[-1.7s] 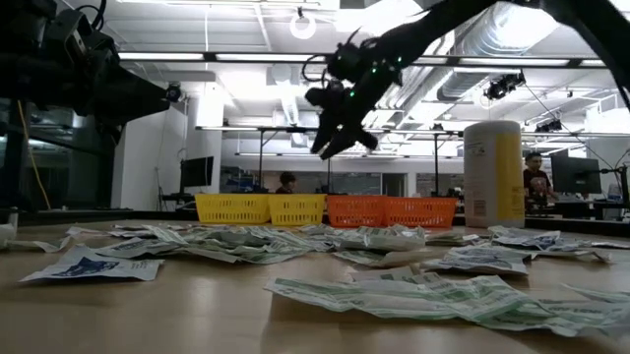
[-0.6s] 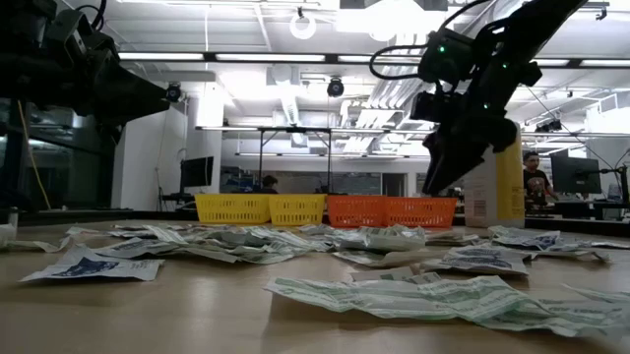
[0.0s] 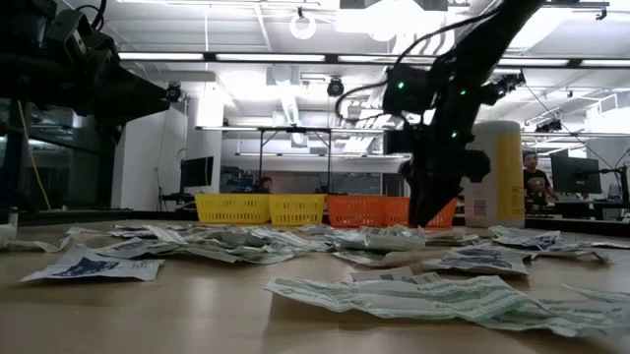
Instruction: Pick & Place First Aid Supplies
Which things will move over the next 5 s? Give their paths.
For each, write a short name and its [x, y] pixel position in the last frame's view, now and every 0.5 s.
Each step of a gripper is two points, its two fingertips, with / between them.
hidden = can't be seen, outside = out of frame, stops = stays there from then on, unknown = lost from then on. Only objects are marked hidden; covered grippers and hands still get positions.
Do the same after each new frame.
small white sachet: [409, 231] [407, 218] [404, 205] [402, 192] [354, 168] [312, 164] [297, 187] [296, 206] [296, 212] stops
robot's right gripper: [416, 227]/[411, 224] [431, 246]/[426, 245] [434, 246]/[434, 245] [399, 184]/[399, 184] [350, 139]/[351, 139] [311, 163]/[311, 163] [300, 189]/[300, 189] [304, 191]/[305, 191] [320, 169]/[319, 170] [322, 202]/[319, 201] [322, 225]/[319, 224]

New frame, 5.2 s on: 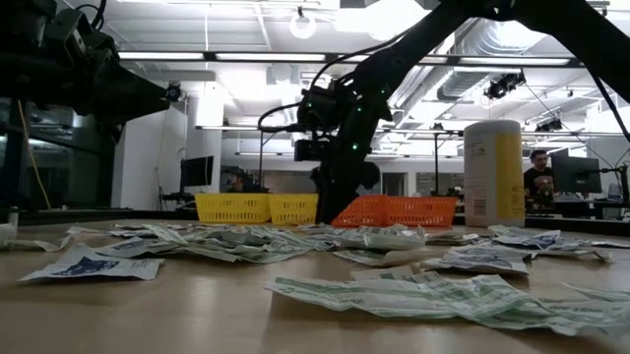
small white sachet: [317, 228] [319, 222] [326, 214] [309, 171] [303, 174] [304, 199] [303, 210] [303, 210] hidden hidden hidden
green-printed bandage packet: [307, 232] [305, 228] [307, 224] [289, 208] [288, 228] [287, 232] [287, 232] [288, 232] [290, 232] [304, 230] [303, 209]
robot's right gripper: [323, 227]/[320, 226] [329, 230]/[328, 229] [330, 201]/[330, 201] [317, 167]/[317, 167] [309, 167]/[309, 167] [307, 177]/[308, 175] [306, 171]/[310, 174] [317, 201]/[324, 203] [294, 211]/[307, 215] [305, 235]/[314, 234] [314, 218]/[314, 218]

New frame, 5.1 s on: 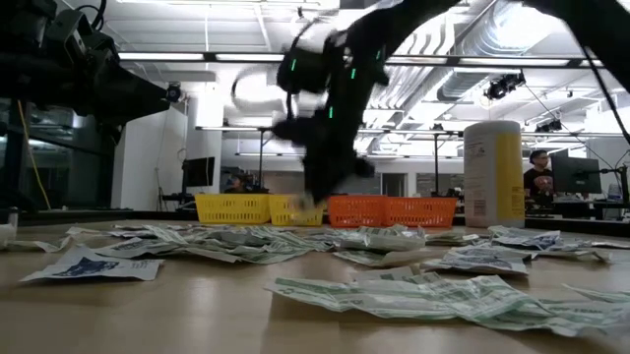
green-printed bandage packet: [303, 206] [369, 153] [394, 171] [410, 190] [411, 205] [411, 212] stops
robot's right gripper: [312, 201]/[312, 201] [379, 154]/[380, 154] [403, 179]/[403, 179] [422, 183]/[422, 183] [406, 197]/[415, 199] [397, 178]/[407, 182] [430, 176]/[431, 184] [492, 182]/[477, 193] [514, 211]/[494, 221] [537, 227]/[515, 236] [535, 227]/[514, 237]

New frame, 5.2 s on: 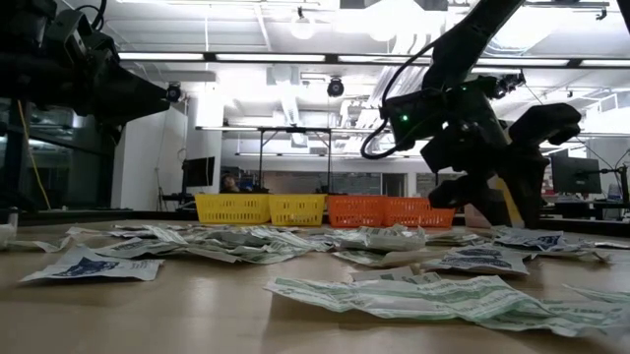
green-printed bandage packet: [512, 233] [512, 233] [505, 231] [489, 202] [448, 183] [424, 174] [409, 189] [410, 206] stops
robot's right gripper: [534, 227]/[513, 237] [530, 228]/[511, 237] [517, 233]/[516, 233] [493, 188]/[493, 188] [455, 165]/[455, 165] [430, 164]/[430, 164] [414, 182]/[414, 182] [407, 185]/[418, 189] [430, 168]/[443, 169] [419, 147]/[425, 152] [512, 159]/[524, 161]

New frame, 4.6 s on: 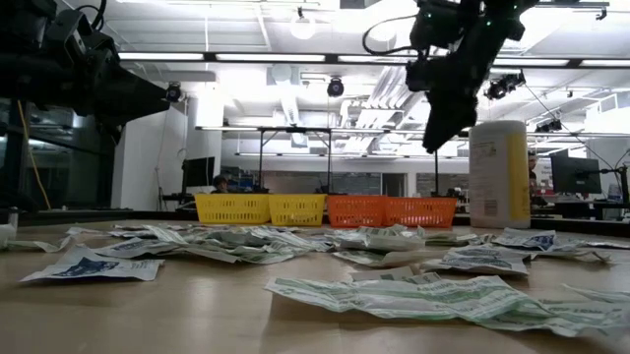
small printed wipe sachet: [606, 245] [606, 245] [606, 245] [608, 243] [609, 240] [609, 234] [496, 173] [380, 87] [345, 66] [339, 50] [338, 46]
robot's left gripper: [169, 108]/[166, 98] [169, 108]/[166, 98] [169, 108]/[166, 97] [169, 108]/[166, 98] [169, 108]/[166, 98] [169, 108]/[166, 98] [170, 105]/[168, 95] [174, 83]/[171, 71] [203, 57]/[204, 46] [285, 57]/[295, 40] [335, 62]/[346, 43]
robot's right gripper: [428, 148]/[431, 153] [525, 158]/[539, 159] [596, 209]/[621, 207] [580, 239]/[604, 240] [592, 254]/[603, 254] [586, 249]/[586, 249] [467, 174]/[467, 174] [366, 78]/[366, 78] [339, 55]/[339, 55] [334, 31]/[334, 31] [332, 27]/[332, 27]

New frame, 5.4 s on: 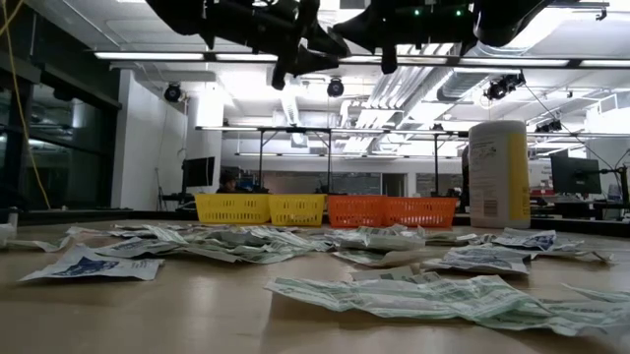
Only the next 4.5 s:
small printed wipe sachet: [338, 43] [337, 46] [311, 86] [252, 144] [234, 159] [230, 176] [229, 185] [228, 185] [229, 200] [230, 211]
robot's left gripper: [338, 62]/[344, 53] [340, 59]/[340, 58] [315, 98]/[315, 97] [249, 153]/[249, 153] [231, 167]/[231, 167] [224, 178]/[224, 178] [221, 190]/[221, 190] [220, 178]/[221, 178] [234, 139]/[237, 136] [223, 116]/[228, 111]
robot's right gripper: [334, 29]/[334, 29] [334, 32]/[334, 32] [350, 27]/[354, 44] [359, 55]/[367, 72] [363, 70]/[373, 84] [364, 73]/[375, 88] [364, 76]/[376, 90] [369, 92]/[379, 107] [416, 142]/[427, 156] [459, 160]/[474, 172]

